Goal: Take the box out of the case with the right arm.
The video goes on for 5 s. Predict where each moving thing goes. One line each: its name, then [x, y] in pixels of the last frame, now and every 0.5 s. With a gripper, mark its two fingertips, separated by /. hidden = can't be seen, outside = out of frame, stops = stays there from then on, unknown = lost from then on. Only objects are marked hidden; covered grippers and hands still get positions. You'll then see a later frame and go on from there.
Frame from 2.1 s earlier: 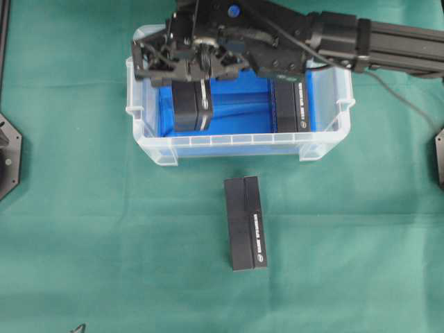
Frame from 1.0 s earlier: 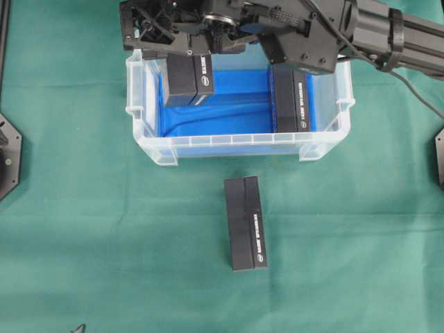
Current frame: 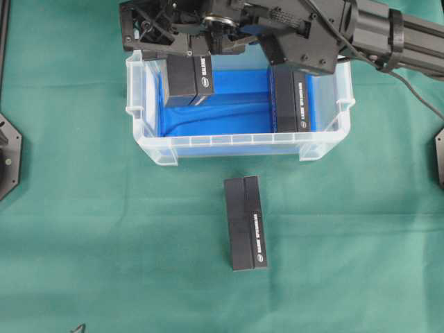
black rectangular box: [188, 46] [188, 46] [188, 46] [189, 62] [193, 102] [196, 159] [198, 192] [199, 197] [198, 211] [198, 219] [198, 226]
robot's right gripper: [156, 33]/[201, 38] [156, 33]/[202, 38] [156, 34]/[202, 39] [156, 34]/[201, 39] [160, 82]/[206, 86] [165, 167]/[212, 170] [166, 182]/[214, 184] [167, 181]/[215, 183] [168, 192]/[214, 193] [170, 212]/[210, 214] [176, 223]/[212, 226]

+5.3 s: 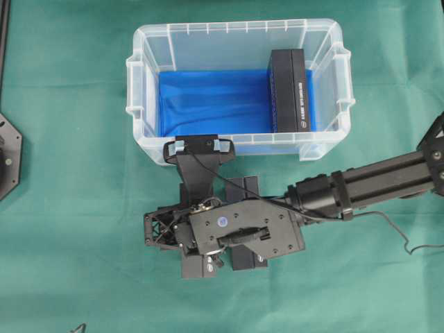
black rectangular box: [198, 230] [194, 230] [191, 229] stops
robot's right gripper: [176, 224]/[211, 227] [168, 225]/[214, 228] [169, 220]/[216, 223] [169, 199]/[221, 201] [195, 195]/[248, 193] [282, 181]/[336, 180] [369, 175]/[420, 176] [372, 149]/[423, 149] [377, 72]/[428, 72] [376, 62]/[425, 64] [375, 62]/[425, 64]

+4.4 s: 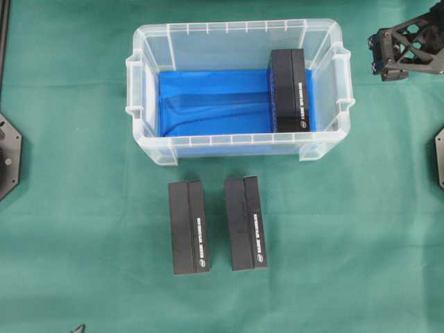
robot's right gripper: [376, 62]/[425, 64] [375, 62]/[425, 64] [367, 61]/[416, 63] [307, 61]/[356, 61] [272, 66]/[322, 64] [272, 66]/[322, 64] [272, 67]/[322, 65] [272, 67]/[322, 65] [272, 67]/[322, 65] [269, 73]/[319, 71] [267, 87]/[314, 85]

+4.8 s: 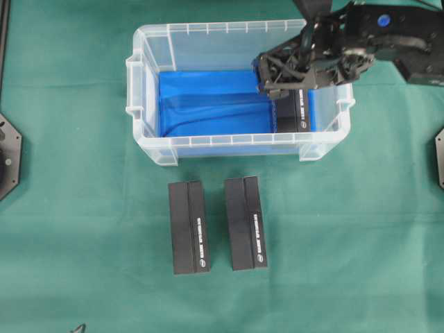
black rectangular box: [289, 94] [288, 95] [289, 95] [290, 95] [292, 90] [298, 75] [305, 61] [311, 60] stops
robot's right gripper: [267, 81]/[315, 79] [263, 92]/[308, 89] [262, 93]/[306, 91] [269, 91]/[301, 92] [269, 91]/[302, 92] [281, 69]/[317, 70] [288, 44]/[328, 45] [292, 43]/[334, 43] stops

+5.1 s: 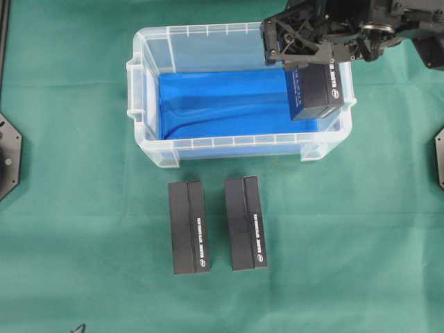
black rectangular box: [311, 62] [309, 73] [323, 139] [330, 188] [330, 188] [319, 208] [312, 217] [312, 219] stops
robot's right gripper: [291, 45]/[333, 46] [289, 60]/[331, 60] [302, 125]/[346, 126] [312, 179]/[356, 180] [312, 179]/[356, 180] [303, 198]/[344, 200] [298, 209]/[333, 213] [298, 213]/[333, 218] [289, 214]/[336, 219] [306, 193]/[360, 200] [319, 185]/[377, 188]

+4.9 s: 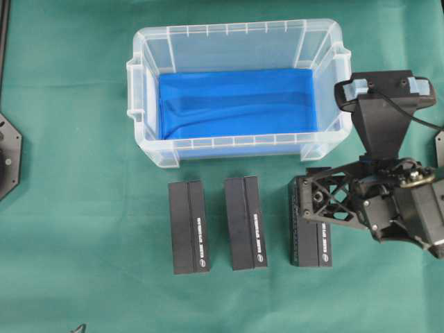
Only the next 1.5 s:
robot's right gripper: [318, 184]/[375, 189] [363, 176]/[420, 179] [396, 167]/outside [394, 113]/outside

